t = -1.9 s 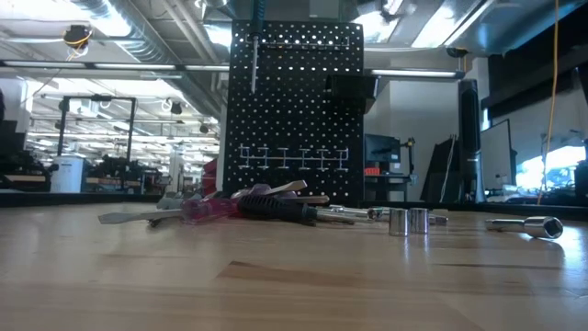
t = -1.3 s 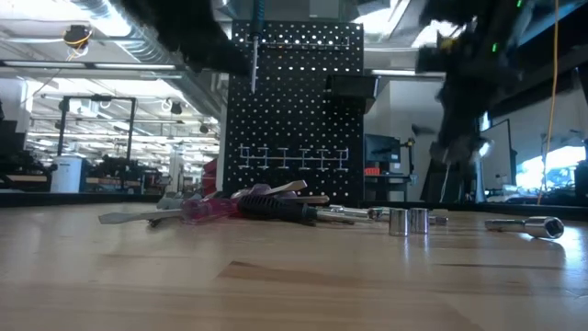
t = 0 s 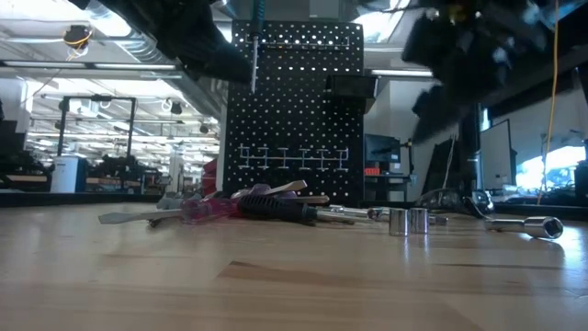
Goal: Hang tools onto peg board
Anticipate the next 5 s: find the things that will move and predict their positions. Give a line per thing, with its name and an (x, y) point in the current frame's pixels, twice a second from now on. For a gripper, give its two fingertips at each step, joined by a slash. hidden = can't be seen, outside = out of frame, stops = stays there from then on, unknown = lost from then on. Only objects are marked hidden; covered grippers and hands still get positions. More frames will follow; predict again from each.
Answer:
chrome socket extension: (413, 217) (413, 217) (413, 217) (411, 206) (399, 143) (381, 57) (368, 17) (361, 30) (352, 72) hidden hidden
robot's left gripper: (250, 79)/(248, 71) (251, 80)/(249, 72) (251, 80)/(249, 72) (251, 79)/(250, 72) (252, 79)/(250, 71) (254, 75)/(253, 66) (254, 75)/(252, 67) (255, 83)/(254, 75) (256, 107)/(254, 102) stops
robot's right gripper: (426, 133)/(415, 145) (432, 202)/(423, 201) (420, 226)/(413, 222) (413, 222)/(412, 221) (398, 139)/(396, 140) (380, 62)/(380, 64) (369, 10)/(370, 12) (359, 34)/(361, 35) (346, 77)/(348, 78) (345, 76)/(350, 78) (350, 24)/(351, 31)

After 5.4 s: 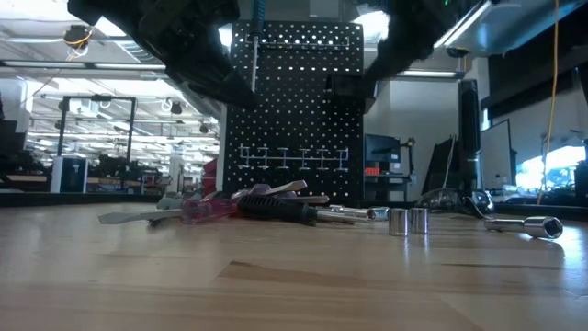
chrome socket extension: (352, 211) (352, 211) (351, 210) (349, 201) (346, 193) (339, 133) (358, 40) (366, 10) (361, 34) (355, 68) hidden
chrome socket: (379, 214) (379, 214) (379, 214) (381, 214) (382, 214) (391, 215) (406, 216) (426, 218) (444, 220) (462, 222) (473, 222)
robot's left gripper: (256, 106)/(255, 101) (256, 106)/(255, 101) (256, 106)/(255, 101) (256, 106)/(255, 101) (256, 106)/(255, 101) (256, 106)/(255, 101) (267, 91)/(266, 85) (259, 101)/(258, 96) stops
robot's right gripper: (364, 83)/(361, 88) (358, 172)/(357, 169) (349, 198)/(351, 195) (350, 217)/(351, 215) (345, 214)/(345, 213) (334, 131)/(334, 132) (352, 33)/(352, 35) (361, 2)/(362, 4) (350, 49)/(352, 50) (348, 70)/(350, 71) (348, 60)/(354, 62)

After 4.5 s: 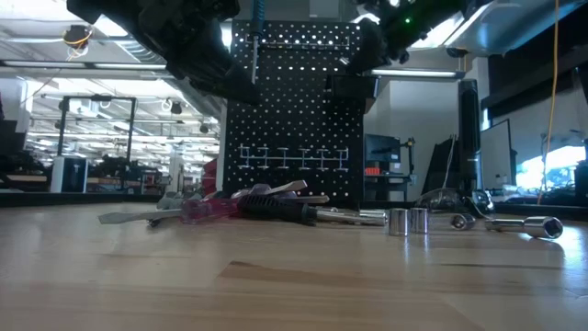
chrome socket: (462, 222) (473, 222) (485, 224) (492, 224) (491, 224) (487, 224) (478, 222) (434, 165) (379, 84) (357, 61) (351, 70)
robot's right gripper: (348, 70)/(350, 71) (348, 60)/(354, 62) (405, 50)/(400, 59) (496, 117)/(473, 124) (505, 202)/(477, 200) (502, 233)/(474, 227) (487, 231)/(474, 228) (441, 173)/(432, 170) (382, 88)/(378, 88) (344, 45)/(346, 45) (348, 71)/(350, 72)

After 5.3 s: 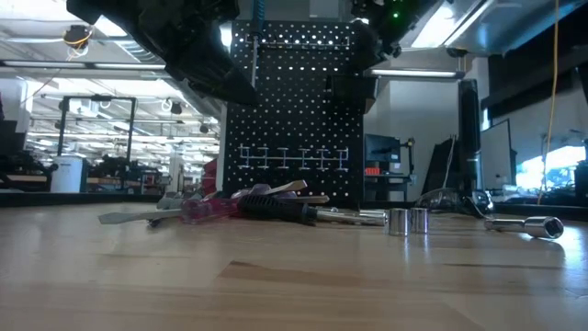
chrome socket extension: (525, 226) (525, 226) (525, 226) (525, 226) (525, 226) (526, 226) (537, 227) (545, 224) (528, 223) (511, 221) (500, 221)
robot's right gripper: (347, 74)/(350, 75) (351, 76)/(357, 78) (379, 47)/(382, 53) (459, 98)/(458, 108) (488, 162)/(493, 172) (501, 223)/(508, 226) (499, 235)/(505, 236) (493, 235)/(493, 235) (478, 225)/(478, 224) (455, 204)/(455, 203) (452, 198)/(451, 197)

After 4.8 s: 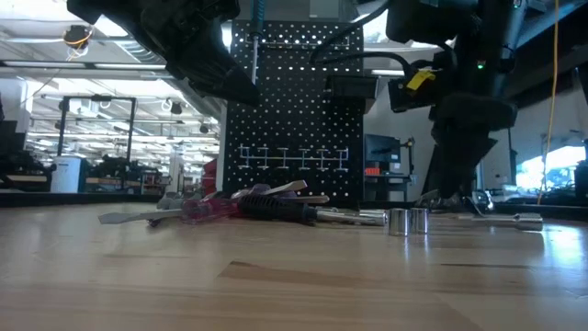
chrome socket extension: (501, 221) (499, 221) (494, 212) (485, 197) (463, 164) (396, 73) (359, 53) (353, 74) hidden hidden hidden
robot's right gripper: (443, 196)/(443, 195) (484, 204)/(480, 202) (499, 228)/(493, 226) (494, 229)/(492, 228) (459, 164)/(456, 163) (390, 73)/(389, 74) (353, 52)/(355, 53) (350, 77)/(352, 78) (369, 68)/(374, 72) (381, 20)/(382, 30) (384, 43)/(376, 55)

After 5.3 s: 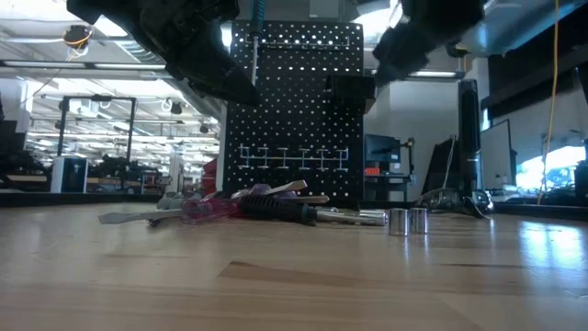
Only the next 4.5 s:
chrome socket: (419, 221) (419, 221) (419, 221) (419, 221) (419, 221) (419, 221) (410, 184) (391, 91) (369, 37) (361, 48)
robot's right gripper: (394, 64)/(377, 83) (402, 109)/(385, 122) (429, 160)/(404, 164) (442, 231)/(415, 226) (425, 223)/(400, 219) (418, 228)/(408, 226) (413, 210)/(404, 209) (391, 96)/(387, 97) (365, 32)/(367, 33) (358, 55)/(362, 57)

